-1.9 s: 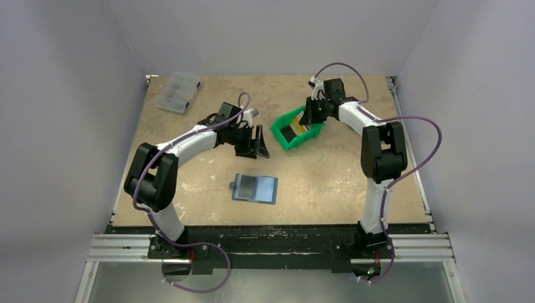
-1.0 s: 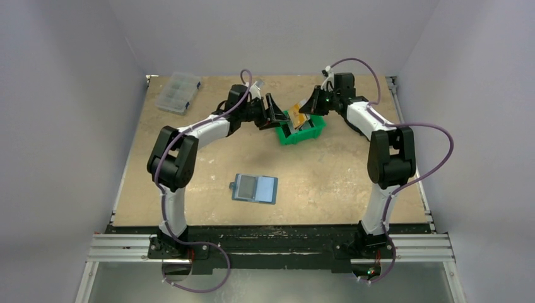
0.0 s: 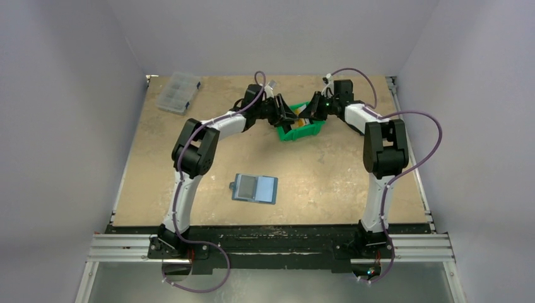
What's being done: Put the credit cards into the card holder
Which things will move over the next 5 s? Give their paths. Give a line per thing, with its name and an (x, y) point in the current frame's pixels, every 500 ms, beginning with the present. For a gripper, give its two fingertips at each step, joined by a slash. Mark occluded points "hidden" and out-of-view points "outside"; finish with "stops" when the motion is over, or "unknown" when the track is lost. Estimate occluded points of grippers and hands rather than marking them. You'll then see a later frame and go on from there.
silver card with black stripe: (304, 121) (302, 119) (302, 117) (295, 124) (275, 156) (267, 191) (265, 191) (263, 190) (261, 188) (259, 181) (258, 181)
robot's left gripper: (295, 121)/(299, 118) (293, 126)/(297, 123) (292, 126)/(297, 123) (281, 121)/(290, 117) (241, 160)/(251, 159) (233, 175)/(242, 175) (232, 179)/(240, 179) stops
robot's right gripper: (299, 115)/(301, 116) (296, 113)/(300, 115) (302, 113)/(302, 113) (309, 92)/(309, 92) (286, 125)/(286, 125) (267, 185)/(267, 185) (264, 182)/(264, 182) (265, 184)/(265, 184) (262, 181)/(262, 181) (260, 174)/(260, 174) (259, 175)/(259, 175)

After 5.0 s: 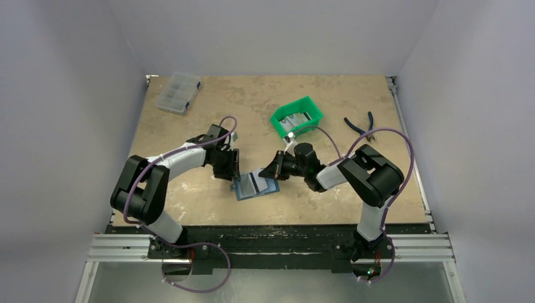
blue card holder: (255, 185) (255, 184) (255, 184) (254, 183) (254, 182) (256, 184) (257, 189) (260, 192) (267, 193) (266, 193) (262, 190)
silver card with black stripe: (258, 181) (258, 180) (258, 180) (256, 179) (256, 179) (253, 183) (250, 189) (253, 193) (258, 193) (258, 192) (253, 191)
robot's left gripper: (233, 179)/(240, 179) (233, 179)/(240, 179) (233, 179)/(240, 179) (227, 167)/(234, 166) (230, 186)/(232, 185) (232, 186)/(233, 185) (233, 188)/(235, 187) (237, 191)/(239, 190) (234, 195)/(238, 193) (241, 200)/(243, 199) (244, 201)/(245, 200)
robot's right gripper: (259, 175)/(259, 175) (259, 173)/(259, 173) (258, 174)/(258, 174) (258, 173)/(258, 173) (259, 174)/(259, 174) (251, 178)/(253, 179) (250, 184)/(255, 184) (248, 187)/(258, 186) (255, 190)/(268, 186) (259, 192)/(272, 188) (247, 196)/(258, 193)

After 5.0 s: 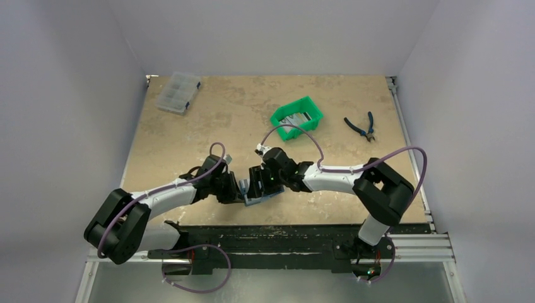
blue card holder: (262, 190) (262, 190) (261, 188) (259, 186) (259, 186) (256, 187) (252, 188) (246, 189) (242, 191) stops
robot's left gripper: (244, 201)/(245, 200) (239, 200)/(240, 200) (241, 199)/(242, 198) (233, 192)/(243, 189) (249, 177)/(261, 177) (245, 187)/(252, 187) (240, 193)/(245, 192) (237, 194)/(241, 194) (230, 195)/(233, 193) (224, 199)/(232, 196) (220, 203)/(231, 197)
robot's right gripper: (247, 197)/(258, 193) (253, 191)/(267, 185) (242, 188)/(254, 184) (280, 167)/(295, 165) (275, 177)/(286, 177) (268, 179)/(278, 179) (260, 180)/(269, 181) (247, 184)/(254, 186) (240, 194)/(245, 196) stops

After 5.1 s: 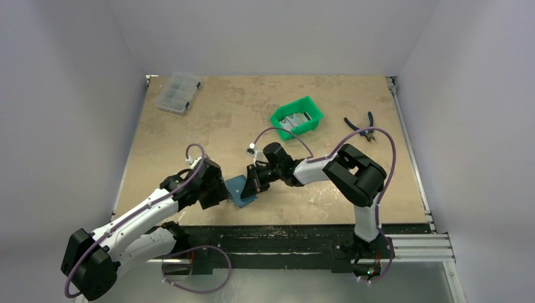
blue card holder: (241, 191) (241, 191) (241, 191) (241, 191) (241, 191) (245, 190) (256, 196) stops
robot's left gripper: (220, 202)/(231, 197) (227, 198)/(231, 196) (227, 198)/(233, 196) (229, 197)/(234, 195) (230, 197)/(231, 197) (235, 188)/(235, 188) (248, 187)/(248, 187) (247, 182)/(253, 183) (246, 186)/(250, 187) stops
robot's right gripper: (241, 197)/(242, 197) (241, 197)/(241, 197) (240, 197)/(240, 197) (239, 197)/(239, 197) (239, 197)/(240, 197) (240, 196)/(240, 196) (249, 196)/(250, 196) (258, 200)/(259, 199) stops

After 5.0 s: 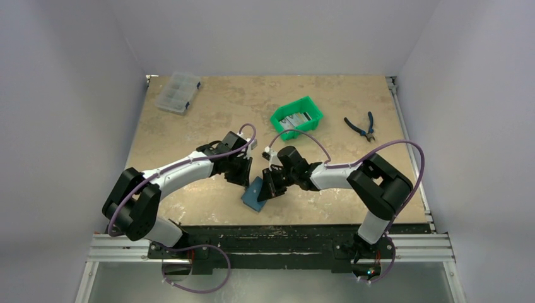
robot's left gripper: (247, 185)/(249, 186) (248, 185)/(248, 185) (249, 186)/(249, 186) (253, 187)/(253, 187) (255, 191)/(255, 191) (256, 190)/(256, 190) (258, 191)/(258, 191) (259, 188)/(259, 188) (259, 189)/(259, 189) stops
robot's right gripper: (258, 200)/(258, 200) (258, 199)/(258, 199) (260, 187)/(261, 187) (256, 185)/(257, 185) (255, 186)/(257, 186) (267, 191)/(275, 189) (268, 195)/(274, 194) (266, 196)/(271, 196) stops

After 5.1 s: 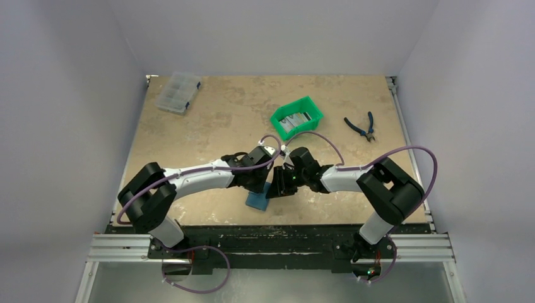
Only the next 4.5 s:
robot's left gripper: (262, 192)/(262, 192) (261, 195)/(261, 195) (260, 197)/(260, 197) (258, 200)/(258, 200) (257, 200)/(257, 200) (252, 193)/(260, 191) (244, 171)/(255, 170) (239, 184)/(245, 183) (250, 187)/(251, 187) (249, 189)/(249, 189)
robot's right gripper: (266, 196)/(270, 196) (265, 197)/(269, 197) (264, 197)/(268, 197) (264, 197)/(268, 197) (267, 195)/(271, 195) (264, 191)/(271, 189) (252, 192)/(263, 188) (247, 195)/(251, 195) (245, 197)/(249, 198) (243, 199)/(247, 200)

